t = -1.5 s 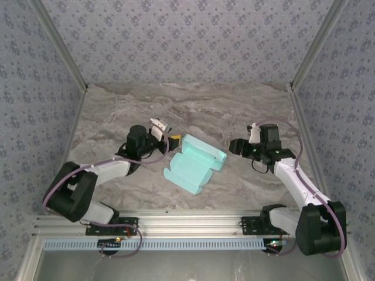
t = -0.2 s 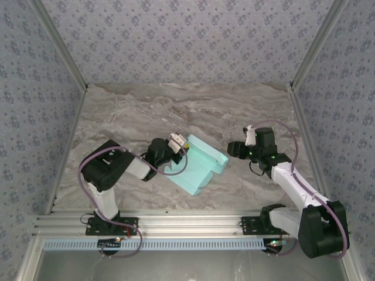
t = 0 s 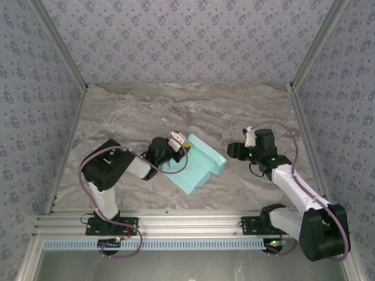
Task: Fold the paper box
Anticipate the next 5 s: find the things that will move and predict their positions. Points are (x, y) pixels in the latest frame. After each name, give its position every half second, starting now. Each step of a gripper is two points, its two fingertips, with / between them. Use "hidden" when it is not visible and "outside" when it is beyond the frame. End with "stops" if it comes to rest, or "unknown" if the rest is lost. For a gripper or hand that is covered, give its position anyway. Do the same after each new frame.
mint green paper box: (194, 162) (193, 158) (192, 154) (186, 140) (187, 137) (188, 137) (188, 137) (187, 138) (186, 139) (184, 139) (183, 140)
robot's left gripper: (185, 140)/(190, 144) (190, 141)/(191, 142) (185, 135)/(186, 136) (169, 133)/(170, 133) (174, 137)/(174, 137) (178, 138)/(178, 137) (178, 139)/(179, 139) (178, 139)/(179, 138) (174, 135)/(174, 135) stops
robot's right gripper: (228, 148)/(237, 148) (227, 147)/(236, 148) (227, 148)/(236, 148) (221, 146)/(230, 144) (214, 138)/(226, 134) (213, 136)/(225, 129) (208, 139)/(220, 128) (207, 141)/(218, 128) (208, 145)/(219, 131) (216, 129)/(225, 120) (203, 134)/(208, 128)

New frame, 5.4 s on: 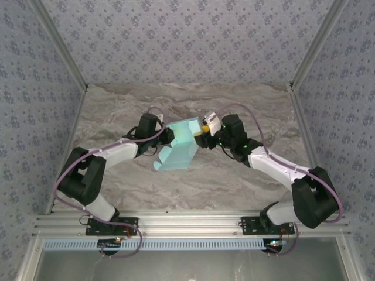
mint green paper box: (180, 143) (184, 145) (182, 145) (184, 143) (191, 144) stops
robot's right gripper: (195, 135)/(202, 129) (198, 131)/(206, 126) (192, 131)/(199, 127) (193, 131)/(199, 128) (198, 124)/(201, 123) (199, 124)/(203, 123) (196, 129)/(205, 124) (198, 123)/(207, 118) (197, 119)/(201, 117) (200, 116)/(201, 115) (199, 123)/(204, 120)

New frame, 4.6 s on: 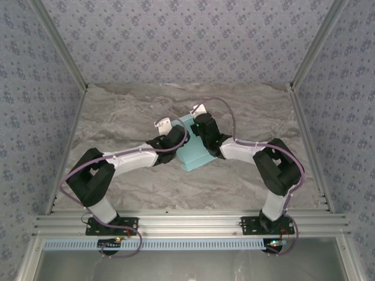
mint green paper box: (195, 142) (193, 143) (191, 144) (189, 145) (192, 148) (195, 151) (198, 154) stops
robot's left gripper: (170, 135)/(171, 135) (169, 135)/(170, 135) (168, 133)/(169, 133) (169, 131)/(171, 131) (190, 132)/(190, 133) (195, 131)/(197, 133) (190, 130)/(195, 135) (189, 129)/(194, 134) (183, 136)/(188, 141) (171, 144)/(177, 150) (183, 128)/(189, 134)
robot's right gripper: (200, 116)/(202, 115) (199, 125)/(205, 121) (209, 130)/(217, 124) (218, 128)/(229, 122) (225, 116)/(240, 109) (208, 136)/(219, 126) (210, 131)/(221, 124) (206, 136)/(217, 129) (196, 131)/(206, 124) (191, 132)/(198, 126) (197, 131)/(203, 127)

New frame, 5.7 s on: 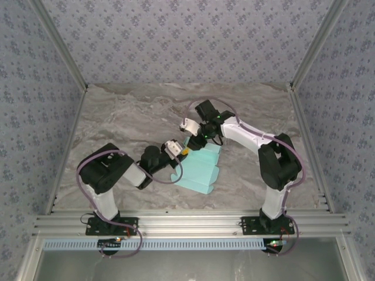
mint green paper box: (198, 166) (198, 164) (197, 162) (192, 159) (188, 152) (188, 150) (186, 148) (186, 148) (186, 150) (181, 150) (182, 148)
robot's left gripper: (183, 144)/(188, 149) (185, 146)/(188, 149) (187, 142)/(189, 143) (182, 141)/(184, 142) (179, 136)/(180, 136) (180, 135)/(181, 136) (179, 133)/(179, 134) (179, 134)/(179, 135) (180, 137)/(180, 137) (179, 137)/(179, 137) (176, 135)/(177, 135)
robot's right gripper: (189, 145)/(192, 140) (189, 145)/(192, 139) (194, 141)/(200, 135) (211, 135)/(220, 132) (209, 147)/(218, 143) (204, 148)/(213, 144) (203, 147)/(209, 143) (204, 148)/(212, 142) (207, 148)/(215, 141) (201, 151)/(208, 144) (197, 152)/(204, 145)

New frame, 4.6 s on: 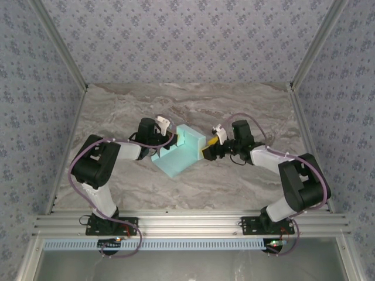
mint green paper box: (180, 150) (182, 148) (181, 148) (178, 150) (174, 149) (172, 148) (173, 147) (181, 148) (187, 157) (185, 172) (185, 176)
robot's left gripper: (178, 136)/(179, 136) (176, 135)/(177, 135) (177, 135)/(177, 135) (172, 135)/(176, 136) (171, 132)/(172, 132) (171, 131)/(172, 132) (173, 128)/(176, 128) (169, 125)/(177, 131) (162, 126)/(172, 141) (168, 143)/(170, 160) (172, 149)/(171, 163)
robot's right gripper: (200, 151)/(207, 144) (197, 152)/(204, 145) (198, 150)/(204, 144) (193, 150)/(198, 146) (187, 152)/(194, 148) (183, 154)/(189, 151) (187, 151)/(193, 147) (201, 149)/(207, 145) (205, 152)/(208, 146) (201, 165)/(202, 157) (201, 167)/(202, 159)

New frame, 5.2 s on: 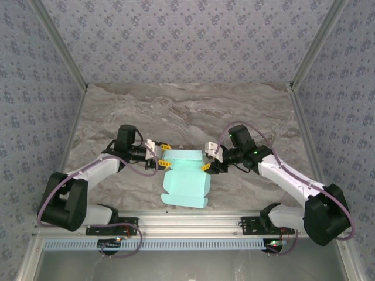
mint green paper box: (186, 177) (185, 179) (184, 176) (184, 172) (186, 163) (190, 151) (189, 158) (187, 170) (187, 174) stops
robot's left gripper: (173, 153)/(172, 163) (173, 156)/(172, 164) (174, 150)/(176, 158) (178, 145)/(179, 165) (164, 131)/(174, 152) (126, 121)/(147, 121) (156, 129)/(169, 146) (162, 132)/(167, 152) (167, 138)/(170, 160) (171, 145)/(172, 165) (173, 154)/(173, 165)
robot's right gripper: (201, 168)/(201, 160) (199, 170)/(200, 162) (199, 169)/(200, 161) (200, 166)/(202, 157) (204, 160)/(206, 152) (207, 149)/(211, 142) (210, 153)/(214, 146) (203, 166)/(205, 157) (203, 166)/(205, 157) (202, 168)/(202, 159) (201, 169)/(202, 160)

